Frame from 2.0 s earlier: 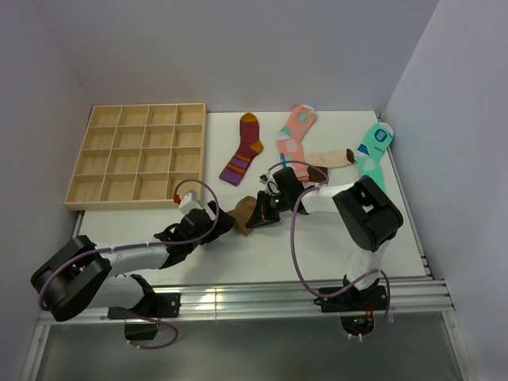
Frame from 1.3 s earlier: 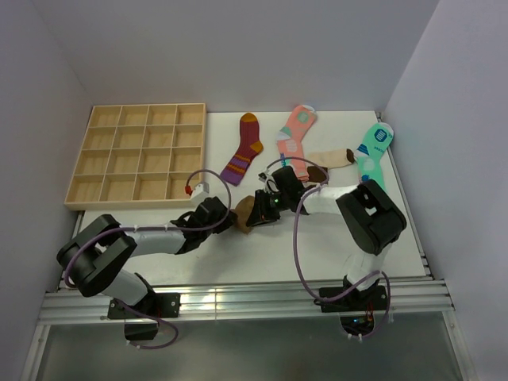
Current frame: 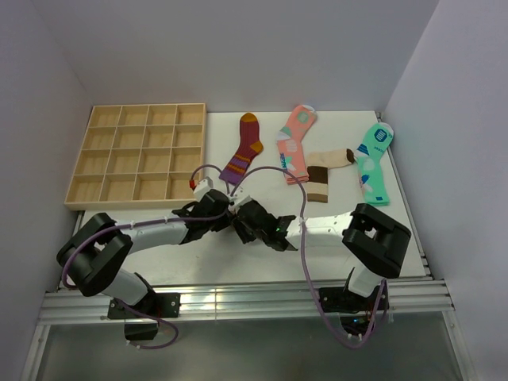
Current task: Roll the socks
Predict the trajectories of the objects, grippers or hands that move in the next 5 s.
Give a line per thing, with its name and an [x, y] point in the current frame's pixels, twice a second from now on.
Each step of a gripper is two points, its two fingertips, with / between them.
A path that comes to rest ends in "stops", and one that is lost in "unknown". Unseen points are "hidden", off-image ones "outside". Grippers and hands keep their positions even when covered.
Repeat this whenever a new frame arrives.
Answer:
robot's left gripper: [230, 220]/[234, 218] [219, 224]/[234, 217] [207, 232]/[227, 221] [213, 230]/[231, 220] [221, 225]/[234, 217] [228, 221]/[233, 218] [228, 223]/[233, 221] [227, 225]/[233, 222] [216, 230]/[234, 221] [211, 230]/[230, 220] [219, 228]/[235, 218]
robot's right gripper: [239, 230]/[247, 223] [240, 226]/[240, 226] [241, 227]/[241, 227] [241, 228]/[241, 228] [240, 227]/[240, 227] [243, 226]/[249, 224] [235, 229]/[244, 222] [235, 236]/[243, 229] stops

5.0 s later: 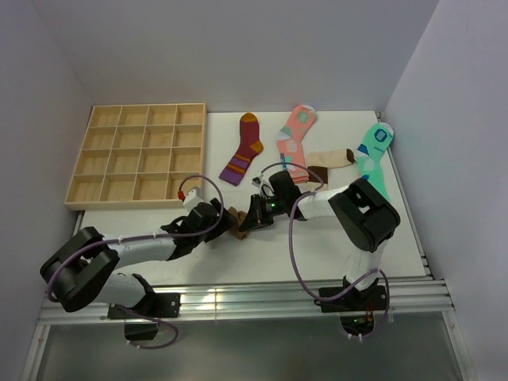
robot's left gripper: [219, 228]/[235, 218] [228, 223]/[234, 219] [228, 222]/[234, 219] [228, 223]/[234, 219] [226, 222]/[232, 219] [215, 227]/[232, 217] [211, 229]/[229, 219] [216, 231]/[233, 221] [225, 227]/[237, 219] [230, 224]/[237, 219] [230, 224]/[237, 219]
robot's right gripper: [241, 230]/[241, 230] [241, 226]/[246, 225] [240, 229]/[249, 222] [237, 237]/[246, 228] [237, 233]/[243, 228] [239, 230]/[239, 230] [239, 232]/[240, 232] [242, 231]/[242, 231] [244, 230]/[245, 231] [243, 228]/[248, 227] [247, 222]/[250, 221]

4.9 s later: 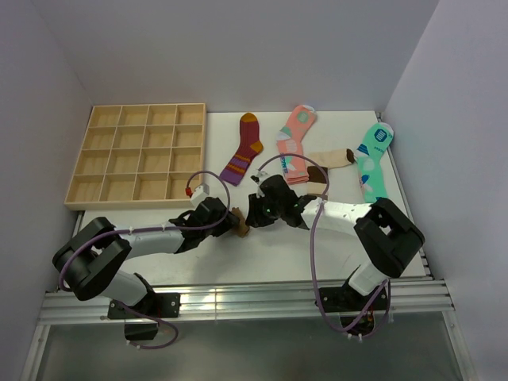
brown sock: [239, 222] [238, 222] [238, 221] [237, 221] [238, 221] [241, 221] [222, 206] [196, 185] [152, 169] [107, 168] [91, 178]
robot's left gripper: [230, 223]/[237, 219] [229, 225]/[239, 219] [227, 227]/[243, 218] [231, 225]/[240, 220] [232, 225]/[239, 221] [236, 225]/[243, 222] [233, 227]/[240, 224] [202, 197]/[209, 193] [149, 169]/[155, 163] [96, 168]/[101, 161] [82, 178]/[87, 171]
robot's right gripper: [246, 222]/[250, 221] [247, 224]/[248, 223] [246, 225]/[247, 225] [246, 225]/[247, 225] [250, 219]/[255, 219] [242, 216]/[251, 216] [248, 213]/[258, 213] [276, 202]/[290, 200] [294, 199]/[316, 197] [290, 202]/[313, 200] [286, 203]/[309, 199]

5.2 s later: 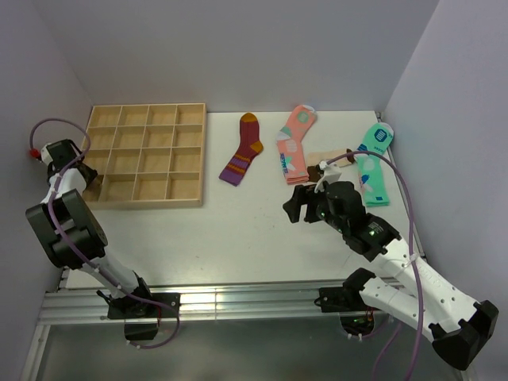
cream and brown striped sock: [325, 170] [325, 170] [325, 170] [325, 170] [325, 170] [325, 170] [325, 170] [325, 170] [325, 170] [325, 171] [315, 188]
robot's left gripper: [84, 185]/[89, 178] [87, 190]/[93, 184] [89, 197]/[94, 191] [88, 198]/[94, 191] [83, 199]/[96, 186] [71, 196]/[90, 176] [76, 180]/[97, 157] [124, 188]/[150, 176] [136, 199]/[161, 190] [139, 199]/[164, 190] [141, 199]/[165, 191]
robot's right gripper: [285, 204]/[307, 200] [283, 204]/[304, 199] [282, 205]/[303, 200] [281, 205]/[302, 200] [280, 206]/[301, 201] [280, 204]/[301, 199] [291, 191]/[314, 191] [301, 182]/[321, 187] [294, 175]/[311, 180] [302, 184]/[318, 191] [288, 206]/[304, 213]

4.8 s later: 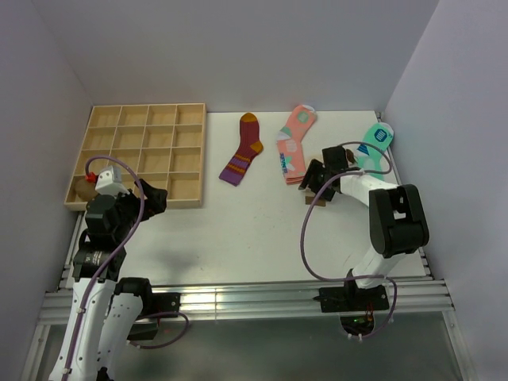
cream and brown striped sock: [325, 173] [303, 205] [284, 213] [283, 213] [283, 213] [274, 214] stops
robot's left gripper: [140, 199]/[165, 191] [141, 199]/[165, 191] [142, 199]/[167, 191] [161, 209]/[181, 198] [179, 219]/[197, 207] [173, 218]/[192, 206] [173, 221]/[192, 209] [173, 222]/[193, 209] [174, 222]/[193, 209] [176, 222]/[196, 210] [193, 225]/[213, 214]
robot's right gripper: [299, 189]/[315, 197] [268, 224]/[284, 230] [223, 231]/[239, 231] [255, 236]/[263, 232] [254, 237]/[262, 232] [232, 237]/[240, 231] [238, 250]/[246, 241] [241, 251]/[248, 243] [239, 251]/[245, 243] [242, 243]/[242, 243] [241, 245]/[241, 245]

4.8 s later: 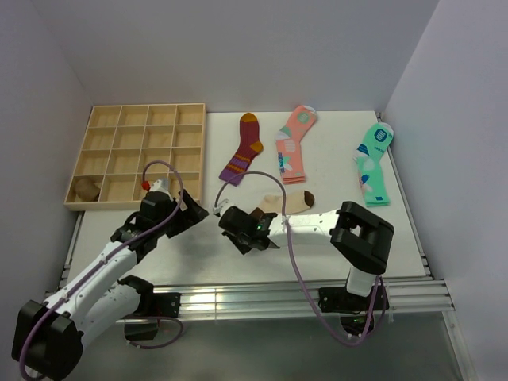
robot's left gripper: [187, 224]/[207, 212] [203, 228]/[222, 217] [217, 237]/[236, 227] [228, 237]/[239, 231] [234, 231]/[235, 231] [234, 232]/[234, 232] [229, 230]/[229, 229] [227, 228]/[228, 228] [227, 228]/[227, 228] [224, 227]/[224, 227] [220, 227]/[222, 225]
robot's right gripper: [241, 244]/[241, 244] [244, 245]/[244, 245] [245, 243]/[245, 243] [246, 243]/[246, 243] [246, 242]/[247, 242] [240, 240]/[247, 236] [240, 247]/[248, 240] [234, 247]/[241, 239] [230, 246]/[238, 238] [234, 241]/[235, 240] [233, 239]/[233, 239]

